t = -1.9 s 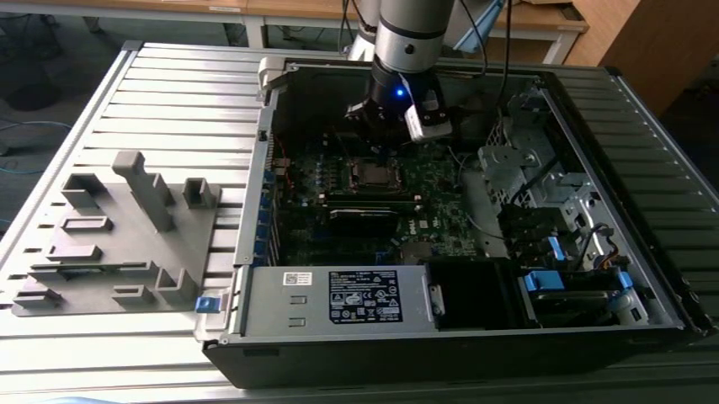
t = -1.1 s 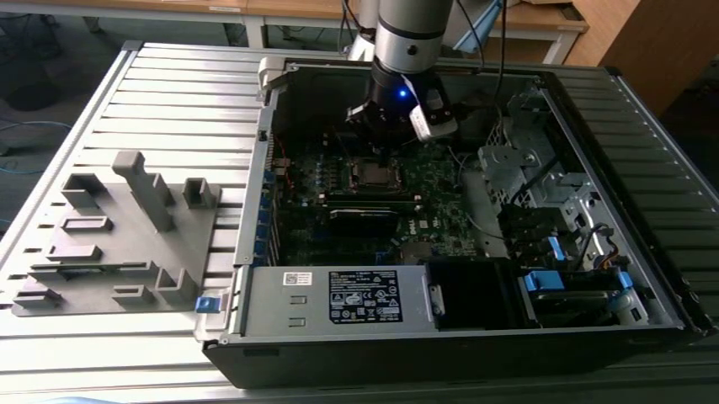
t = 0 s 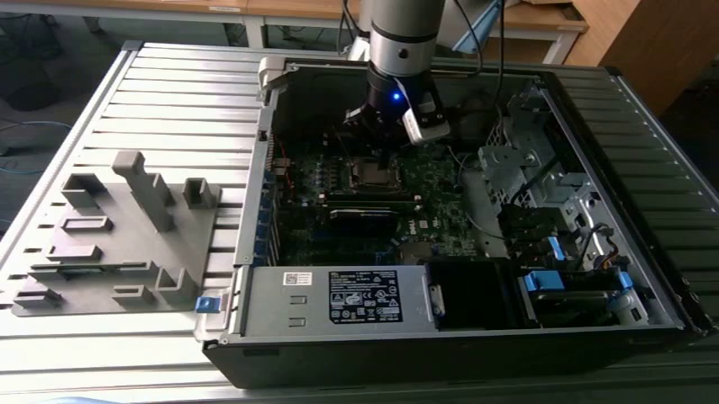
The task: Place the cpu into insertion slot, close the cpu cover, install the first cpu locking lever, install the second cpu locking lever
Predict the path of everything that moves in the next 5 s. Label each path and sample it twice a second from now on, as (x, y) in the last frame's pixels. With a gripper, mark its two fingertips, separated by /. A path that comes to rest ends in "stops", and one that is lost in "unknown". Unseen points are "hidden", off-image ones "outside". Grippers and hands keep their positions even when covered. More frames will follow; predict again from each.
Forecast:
gripper: (386, 163)/(386, 163) (385, 164)/(384, 163) (377, 164)/(377, 164) (370, 166)/(370, 166) (366, 167)/(366, 167) stops

